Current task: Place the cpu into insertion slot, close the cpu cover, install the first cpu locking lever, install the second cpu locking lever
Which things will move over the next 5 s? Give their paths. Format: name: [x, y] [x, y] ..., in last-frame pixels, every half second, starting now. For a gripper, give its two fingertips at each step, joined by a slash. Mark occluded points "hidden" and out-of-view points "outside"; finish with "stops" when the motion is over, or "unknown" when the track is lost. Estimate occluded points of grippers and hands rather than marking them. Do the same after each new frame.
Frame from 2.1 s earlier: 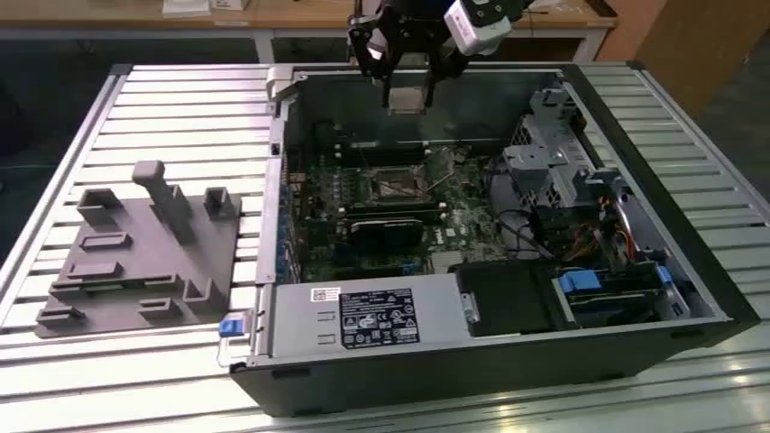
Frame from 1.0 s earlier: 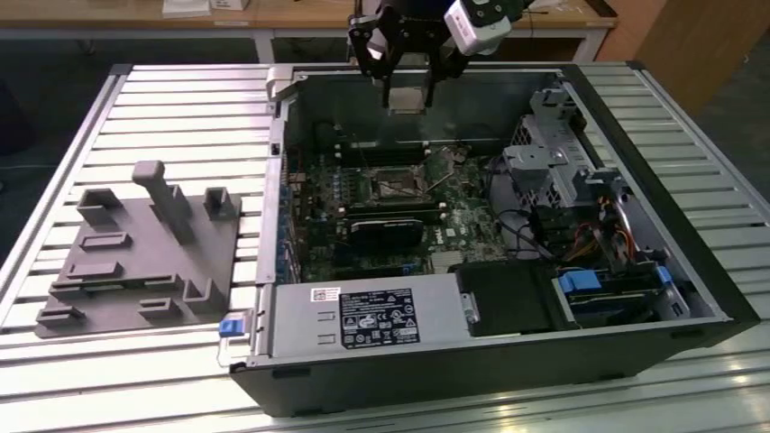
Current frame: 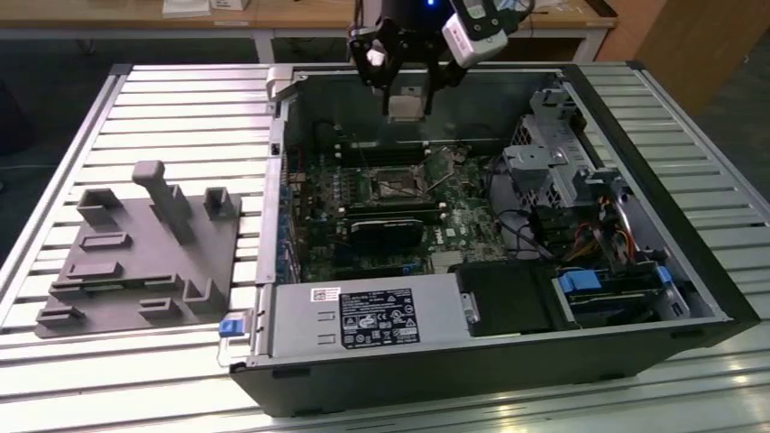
square silver CPU: [405, 108] [405, 113] [404, 119] [404, 124] [403, 128] [403, 133] [403, 138] [402, 142] [402, 146] [402, 151] [403, 154]
gripper: [423, 121]/[389, 122] [422, 127]/[389, 127] [421, 131]/[388, 132] [420, 135]/[388, 135] [419, 139]/[387, 140] [418, 144]/[387, 145] [418, 148]/[387, 149] [417, 152]/[386, 153] [417, 155]/[387, 157] [418, 158]/[388, 160] [418, 161]/[388, 163]

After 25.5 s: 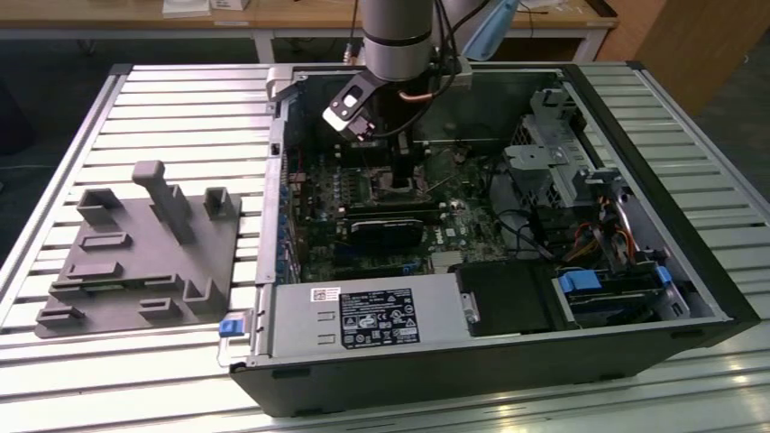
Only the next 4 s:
gripper: [401, 192]/[396, 168] [401, 192]/[396, 168] [400, 190]/[397, 171] [399, 186]/[398, 176] [399, 182]/[398, 180] [398, 181]/[398, 181] [399, 179]/[399, 179] [399, 174]/[399, 174] [400, 169]/[400, 169]

